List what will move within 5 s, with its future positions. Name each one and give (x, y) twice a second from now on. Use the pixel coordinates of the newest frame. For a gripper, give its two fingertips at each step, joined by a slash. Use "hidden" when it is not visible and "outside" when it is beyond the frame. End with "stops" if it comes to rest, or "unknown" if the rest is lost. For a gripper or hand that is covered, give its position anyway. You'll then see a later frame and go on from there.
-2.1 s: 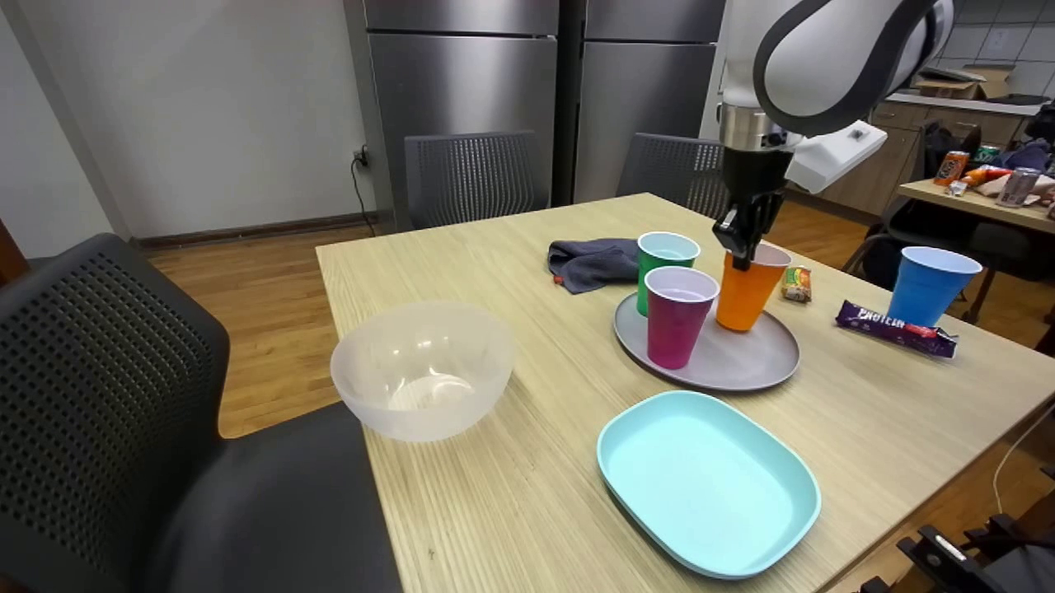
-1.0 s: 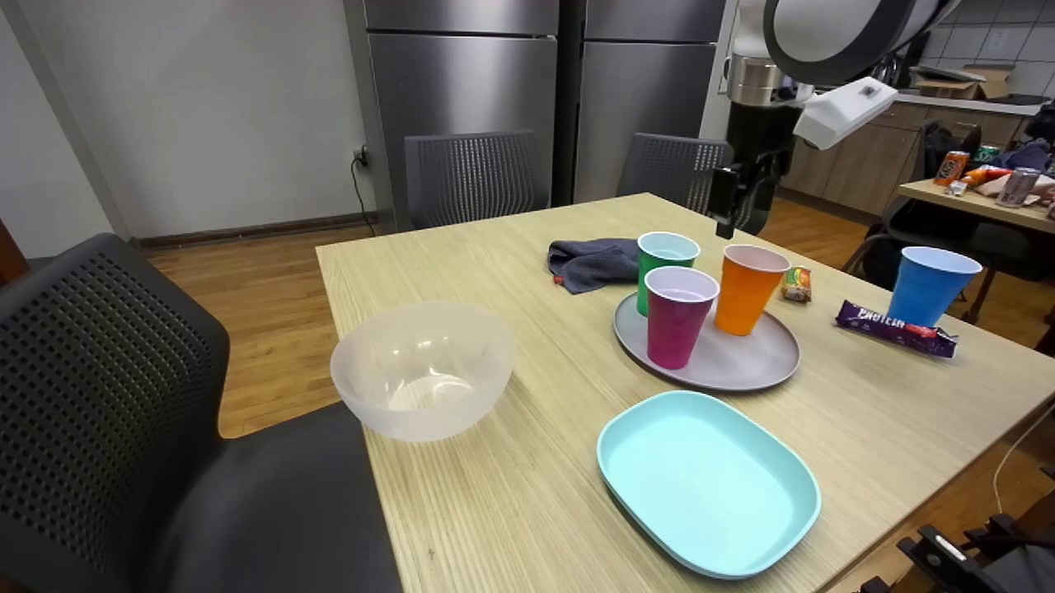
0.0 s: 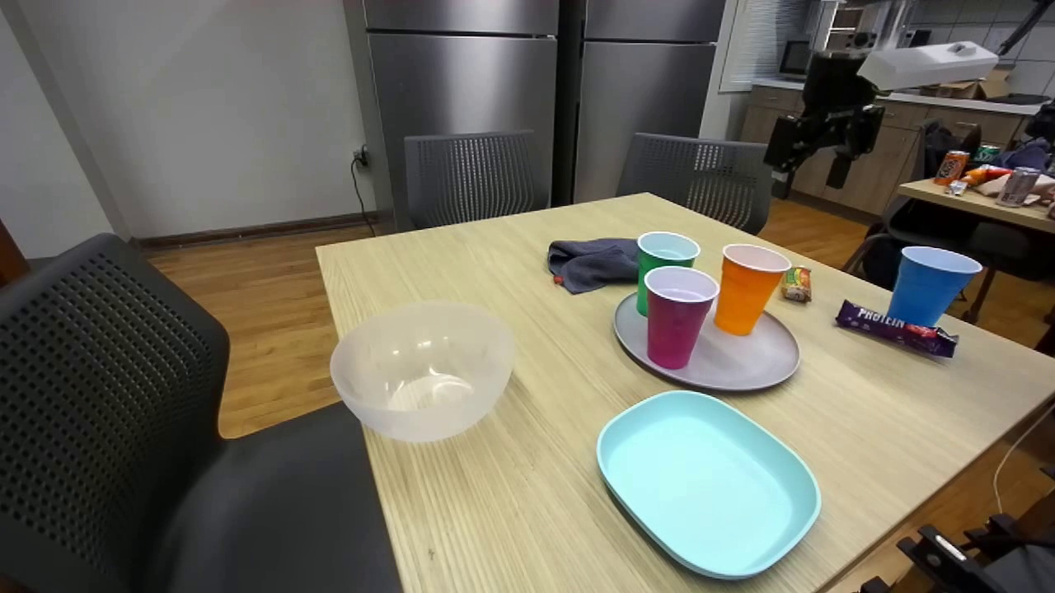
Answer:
gripper: (830, 186)/(782, 198) (881, 186)/(827, 194) (918, 195)/(859, 202) (919, 211)/(858, 217) (917, 210)/(856, 216) (932, 215)/(870, 220) (940, 240)/(876, 243) (931, 262)/(869, 265) (916, 269)/(873, 272) (896, 272)/(890, 272) (894, 268)/(892, 268)

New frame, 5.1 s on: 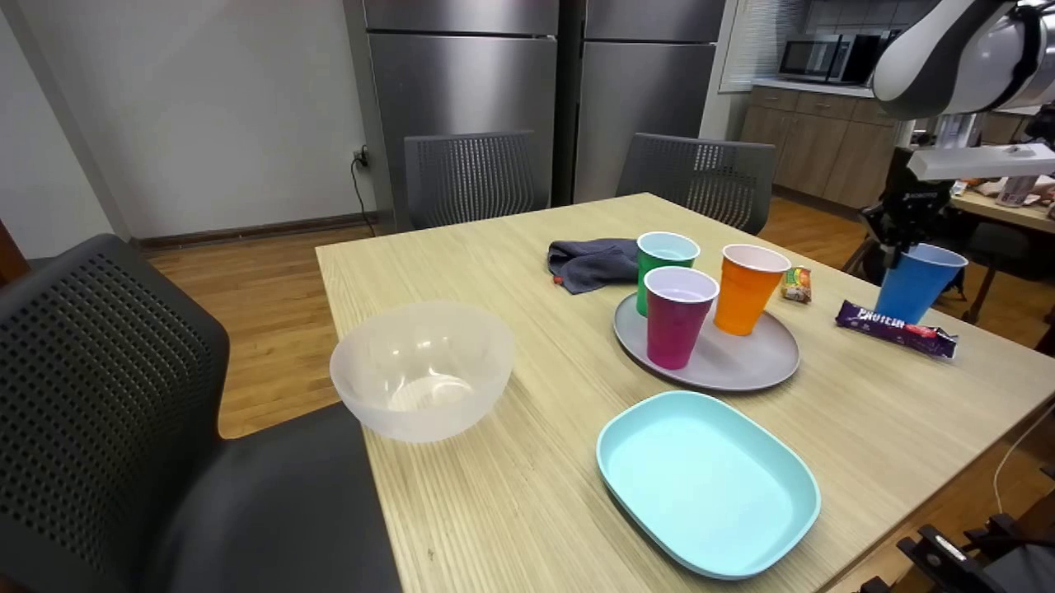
blue plastic cup: (917, 283) (915, 248) (906, 235) (903, 252) (904, 284) (891, 304) (862, 310) (837, 312) (819, 316) (804, 321) (791, 325)
gripper: (896, 267)/(893, 267) (897, 230)/(894, 230) (887, 213)/(884, 214) (884, 231)/(881, 231) (884, 266)/(882, 267) (872, 285)/(870, 286) (839, 293)/(836, 294) (818, 296)/(816, 298) (805, 300)/(803, 302) (793, 307)/(792, 309) (779, 314)/(778, 316)

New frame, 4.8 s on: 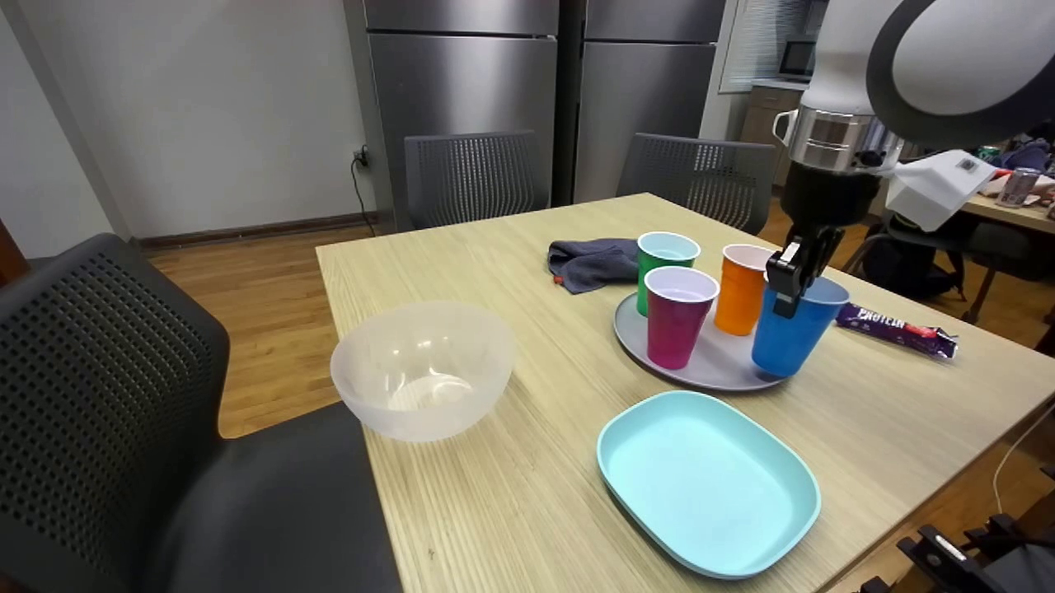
blue plastic cup: (795, 324) (785, 326) (775, 328) (763, 331) stops
gripper: (785, 312)/(783, 313) (773, 317)/(771, 318) (766, 318)/(764, 319) (771, 311)/(757, 327) (782, 289)/(754, 322) (792, 261)/(763, 289) (827, 209)/(791, 230) (878, 183)/(841, 201) (928, 186)/(892, 203) (926, 187)/(890, 204) (935, 210)/(901, 228)

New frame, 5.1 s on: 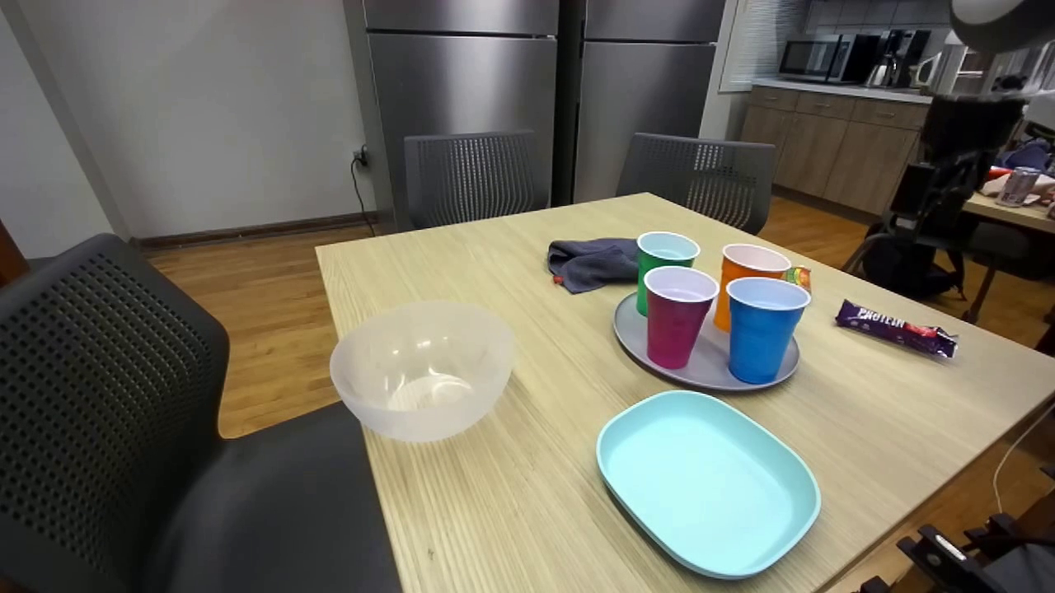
gripper: (940, 227)/(907, 246) (927, 282)/(899, 306) (898, 304)/(876, 331) (896, 307)/(875, 334) (896, 307)/(875, 334) (902, 309)/(884, 337) (907, 314)/(897, 341) (904, 314)/(896, 341) (904, 316)/(896, 343) (900, 327)/(895, 343) (897, 332)/(895, 338)

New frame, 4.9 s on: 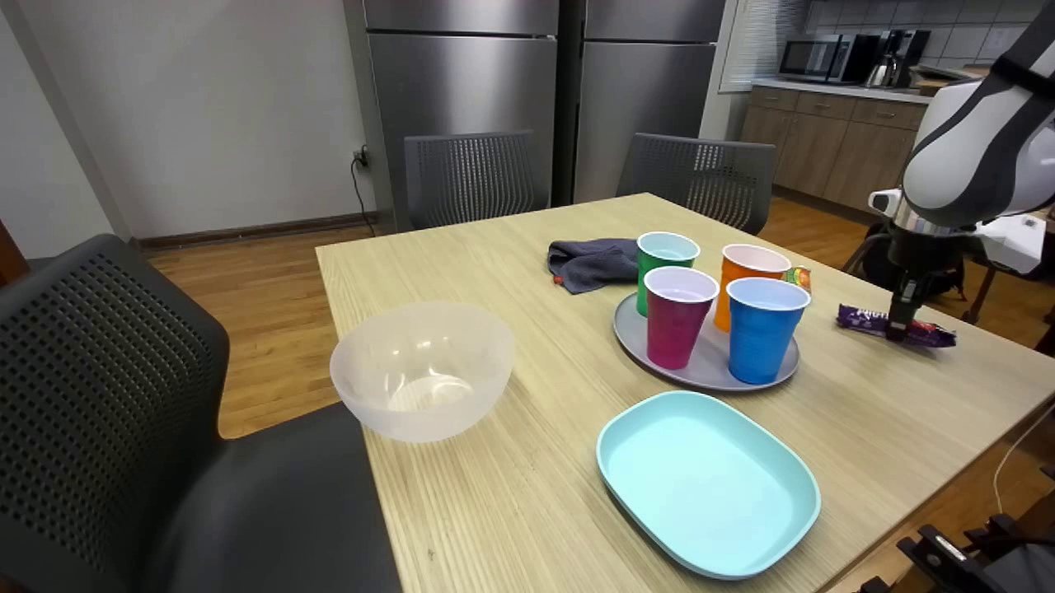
purple protein bar: (897, 328) (896, 323) (913, 295) (931, 264) (931, 250) (917, 252) (896, 253) (864, 264) (831, 284) (800, 330) (775, 396)
gripper: (897, 332)/(896, 338) (896, 329)/(895, 335) (911, 298)/(910, 304) (930, 270)/(930, 276) (930, 254)/(930, 260) (915, 261)/(914, 267) (891, 256)/(889, 263) (854, 268)/(852, 275) (828, 283)/(828, 292) (795, 325)/(796, 335) (770, 401)/(771, 413)

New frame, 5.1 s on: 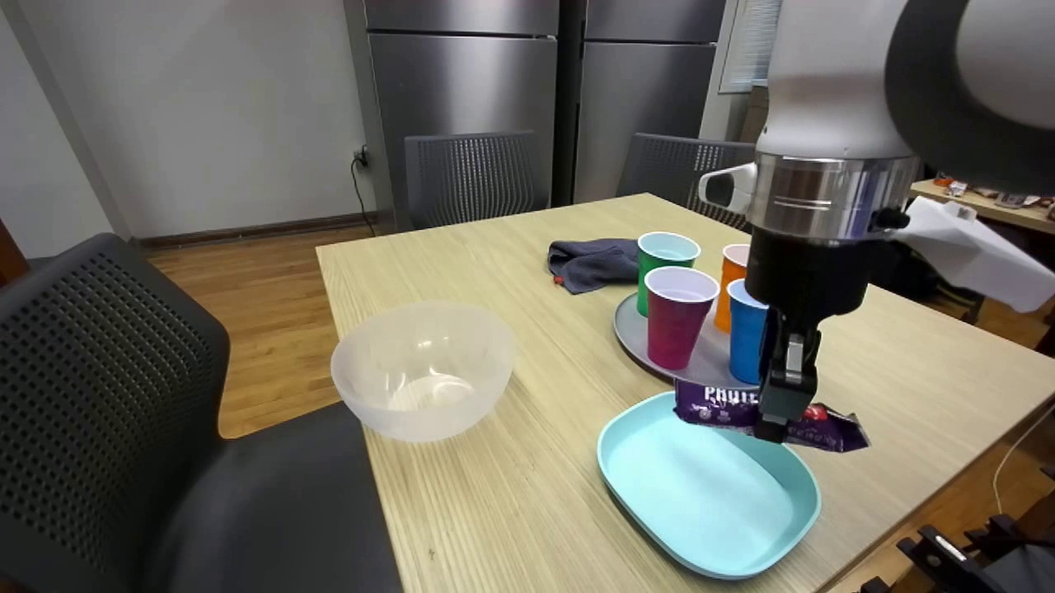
purple protein bar: (770, 417) (745, 469) (729, 493) (716, 503) stops
gripper: (766, 420)/(767, 433) (743, 475)/(743, 489) (728, 497)/(727, 513) (719, 466)/(717, 523) (709, 417)/(705, 488) (717, 360)/(711, 426) (731, 305)/(721, 366) (771, 244)/(754, 295) (830, 186)/(801, 223) (890, 142)/(854, 166) (911, 132)/(867, 143)

